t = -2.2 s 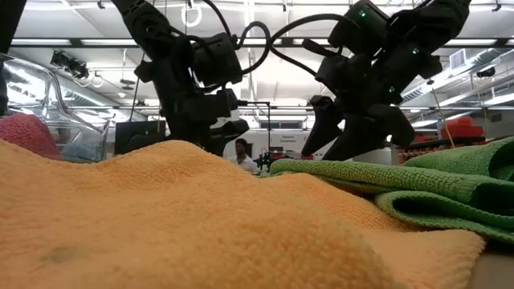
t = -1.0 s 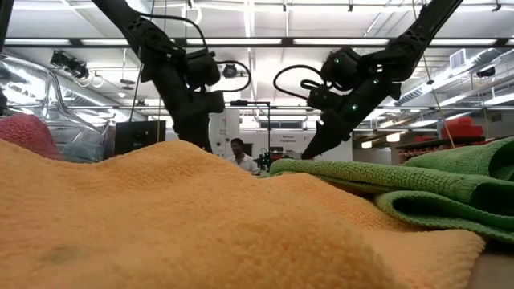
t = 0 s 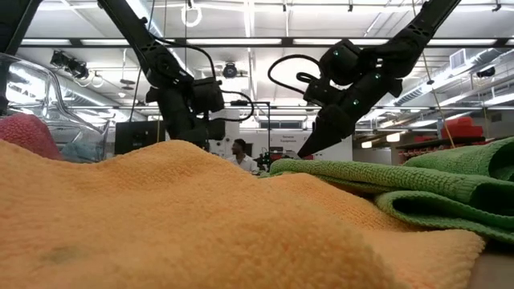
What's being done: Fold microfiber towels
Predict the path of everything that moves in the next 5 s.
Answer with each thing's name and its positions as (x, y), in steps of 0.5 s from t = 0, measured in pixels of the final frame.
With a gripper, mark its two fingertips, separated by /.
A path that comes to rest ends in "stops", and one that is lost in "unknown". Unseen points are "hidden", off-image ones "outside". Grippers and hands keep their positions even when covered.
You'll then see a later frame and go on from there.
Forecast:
robot's left gripper: (205, 189)/(206, 188) (209, 183)/(209, 184) (210, 182)/(210, 183) (208, 181)/(208, 181) (213, 178)/(213, 178) (224, 167)/(223, 168) (223, 165)/(222, 165) (220, 168)/(220, 169) (219, 177)/(218, 178) (220, 181)/(217, 184) (210, 167)/(205, 170)
robot's right gripper: (299, 156)/(299, 156) (280, 167)/(283, 166) (284, 187)/(285, 187) (289, 192)/(289, 192) (291, 177)/(291, 177) (295, 173)/(295, 173) (296, 173)/(296, 173) (307, 177)/(307, 177) (314, 180)/(312, 179) (331, 185)/(321, 183) (343, 172)/(335, 171)

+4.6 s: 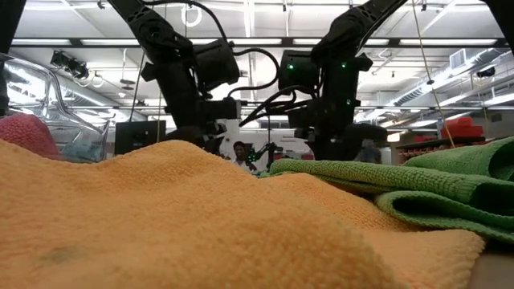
robot's left gripper: (221, 179)/(217, 182) (212, 164)/(207, 166) (221, 159)/(221, 157) (225, 178)/(227, 173) (223, 190)/(224, 185) (222, 190)/(222, 187) (224, 189)/(224, 188) (230, 181)/(230, 181) (232, 168)/(231, 168) stops
robot's right gripper: (334, 185)/(324, 183) (340, 164)/(333, 163) (306, 154)/(303, 156) (304, 169)/(300, 171) (307, 175)/(303, 178) (316, 188)/(314, 191) (315, 192)/(315, 192) (313, 184)/(313, 184) (311, 177)/(311, 177) (310, 171)/(310, 171) (311, 167)/(310, 167)

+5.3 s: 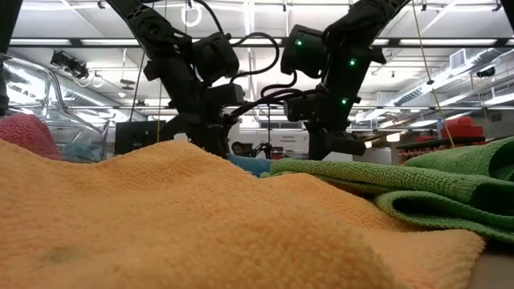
robot's left gripper: (231, 169)/(229, 169) (233, 138)/(229, 139) (234, 139)/(231, 138) (231, 156)/(230, 156) (227, 158)/(217, 168) (224, 172)/(218, 178) (221, 168)/(219, 170) (218, 186)/(216, 188) (223, 182)/(218, 189) (234, 150)/(231, 155) (233, 176)/(231, 178)
robot's right gripper: (312, 164)/(312, 164) (314, 165)/(314, 164) (314, 165)/(314, 165) (313, 165)/(313, 165) (314, 169)/(314, 168) (313, 169)/(313, 168) (312, 171)/(311, 170) (312, 176)/(309, 173) (319, 179)/(315, 174) (296, 147)/(294, 147) (279, 151)/(278, 153)

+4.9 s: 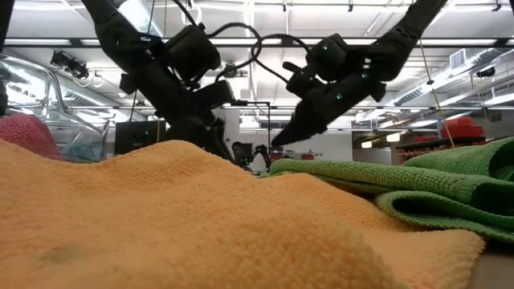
robot's left gripper: (236, 169)/(234, 171) (231, 178)/(229, 180) (242, 159)/(242, 160) (224, 188)/(224, 188) (243, 154)/(239, 157) (249, 165)/(236, 177) (249, 185)/(240, 197) (251, 172)/(251, 173) (252, 157)/(252, 157) (253, 145)/(252, 144) (252, 161)/(253, 161)
robot's right gripper: (273, 144)/(273, 146) (291, 164)/(290, 166) (292, 181)/(290, 181) (298, 192)/(297, 191) (299, 189)/(298, 188) (300, 151)/(296, 151) (298, 152)/(294, 152) (299, 154)/(291, 152) (293, 192)/(286, 179) (298, 192)/(296, 189) (302, 191)/(299, 188)

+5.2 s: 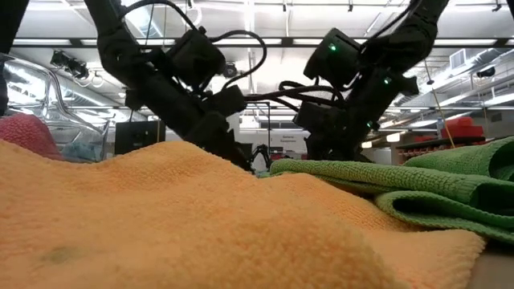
blue microfiber towel: hidden (291, 174) (292, 178) (304, 162) (299, 162) (294, 162) (284, 159) (275, 163) (271, 165) (268, 167) (265, 169)
robot's left gripper: (254, 177)/(255, 177) (254, 190)/(254, 191) (256, 176)/(256, 177) (239, 174)/(237, 174) (240, 175)/(238, 175) (239, 188)/(238, 189) (242, 185)/(241, 186) (241, 186)/(240, 187) (241, 186)/(240, 187) (238, 189)/(236, 190) (234, 193)/(232, 194)
robot's right gripper: (303, 191)/(301, 188) (287, 177)/(285, 175) (311, 189)/(308, 188) (328, 166)/(324, 166) (320, 157)/(316, 158) (313, 166)/(309, 167) (298, 165)/(294, 166) (293, 184)/(287, 185) (293, 176)/(281, 179) (292, 168)/(280, 173) (292, 182)/(281, 186)

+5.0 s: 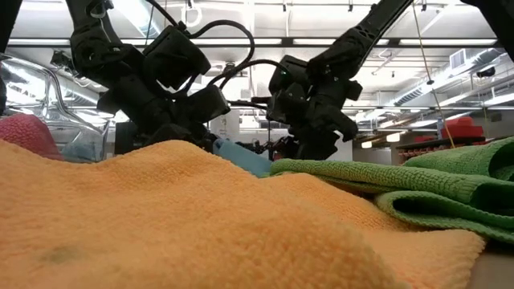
robot's left gripper: (234, 193)/(232, 194) (231, 179)/(229, 180) (211, 142)/(208, 142) (251, 93)/(250, 93) (269, 140)/(270, 140) (254, 176)/(256, 178) (239, 190)/(242, 195) stops
robot's right gripper: (292, 182)/(281, 186) (297, 188)/(285, 191) (297, 189)/(285, 192) (298, 189)/(286, 192) (296, 189)/(285, 192) (297, 190)/(286, 193) (296, 190)/(286, 193) (276, 141)/(268, 146) (267, 147)/(263, 149) (285, 189)/(282, 185) (291, 194)/(286, 191)

